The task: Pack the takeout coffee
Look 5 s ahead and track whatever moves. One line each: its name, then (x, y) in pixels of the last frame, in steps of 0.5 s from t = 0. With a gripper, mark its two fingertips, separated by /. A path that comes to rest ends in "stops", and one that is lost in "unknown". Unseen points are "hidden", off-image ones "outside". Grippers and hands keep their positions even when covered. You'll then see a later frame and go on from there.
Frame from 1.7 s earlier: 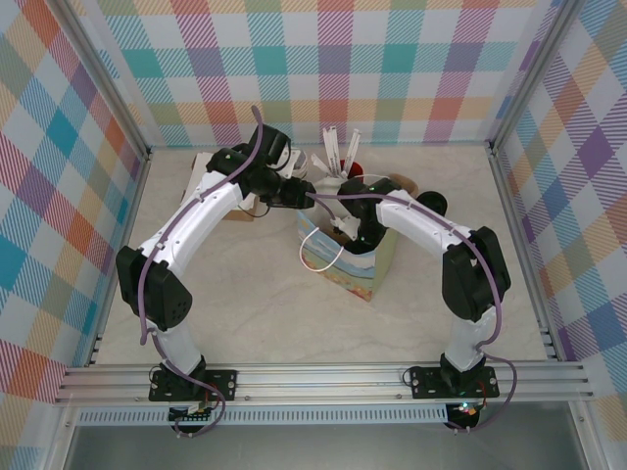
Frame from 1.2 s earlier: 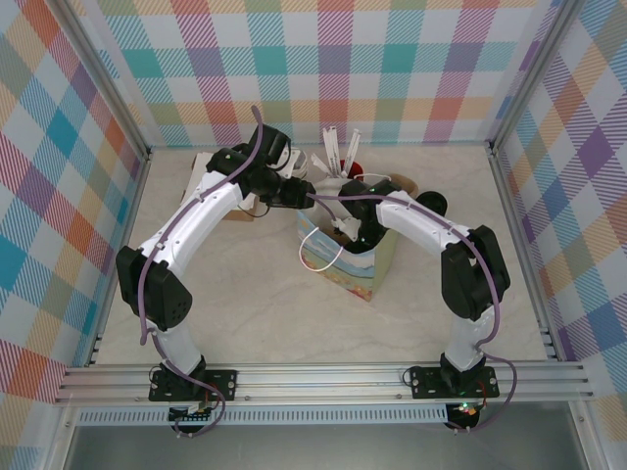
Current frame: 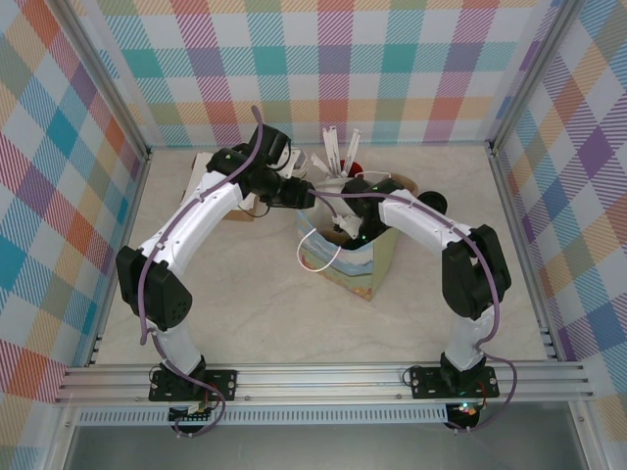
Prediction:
robot's left gripper: (293, 201)/(310, 202) (293, 201)/(311, 202) (293, 201)/(311, 202) (293, 201)/(312, 202) (292, 201)/(312, 202) (292, 197)/(314, 198) (291, 189)/(316, 190) (263, 188)/(294, 188) (224, 233)/(260, 230) (215, 234)/(253, 230) (204, 235)/(244, 231)
robot's right gripper: (348, 273)/(373, 255) (347, 268)/(372, 250) (347, 267)/(373, 249) (347, 259)/(373, 241) (348, 251)/(375, 232) (349, 240)/(378, 221) (352, 223)/(384, 204) (371, 210)/(407, 191) (364, 208)/(392, 188) (366, 208)/(376, 200) (364, 209)/(365, 209)

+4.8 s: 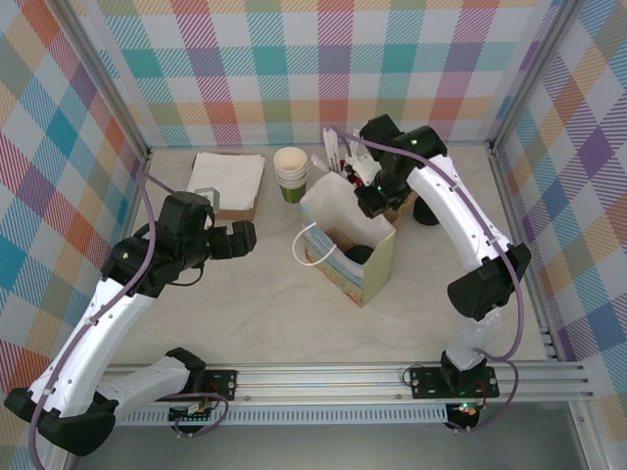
printed paper bag: (349, 239) (334, 229) (303, 234) (307, 241) stops
coffee cup with black lid: (358, 261) (341, 255) (310, 258) stops
paper-wrapped straw: (350, 163) (350, 163) hidden hidden (350, 163) (350, 163) (350, 163) (350, 163) (355, 161) (369, 156) (385, 159)
brown pulp cup carrier: (347, 256) (337, 246) (307, 251) stops
robot's left gripper: (209, 235)/(248, 231) (197, 232)/(237, 228) (189, 232)/(231, 227) (188, 233)/(231, 228) (188, 231)/(231, 225) (187, 230)/(229, 225) (186, 231)/(229, 225) (187, 232)/(229, 226) (187, 232)/(230, 226) (190, 232)/(232, 225) (179, 243)/(218, 230)
robot's right gripper: (367, 211)/(368, 210) (354, 209)/(355, 209) (323, 214)/(327, 214) (315, 211)/(335, 211) (351, 172)/(374, 172) (344, 171)/(362, 172) (338, 166)/(349, 167) (343, 172)/(345, 173) (351, 161)/(351, 161) (371, 139)/(372, 139) (400, 145)/(400, 145)

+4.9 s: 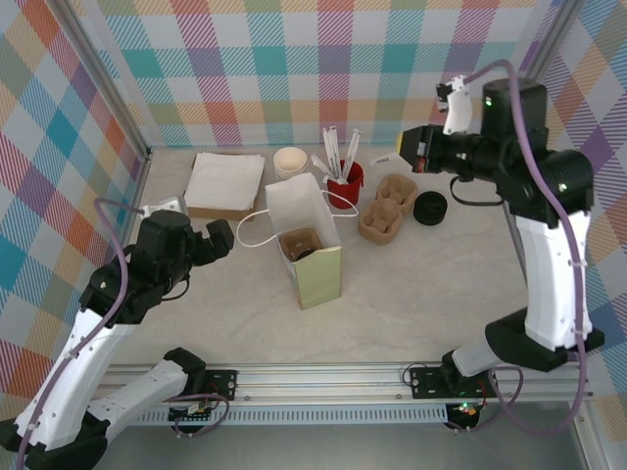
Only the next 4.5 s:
paper-wrapped straw: (391, 156) (362, 174) (315, 185) (316, 224) (317, 248) stops
robot's left gripper: (182, 240)/(222, 228) (177, 251)/(215, 235) (174, 251)/(212, 235) (174, 251)/(212, 235) (181, 239)/(220, 223) (179, 226)/(212, 205) (176, 231)/(199, 206) (187, 215)/(206, 196) (194, 208)/(210, 192) (197, 205)/(212, 191)
robot's right gripper: (398, 141)/(398, 141) (369, 155)/(369, 155) (323, 163)/(323, 163) (297, 178)/(305, 179) (334, 178)/(353, 175) (360, 220)/(390, 212) (364, 240)/(400, 232) (362, 241)/(398, 233) stops

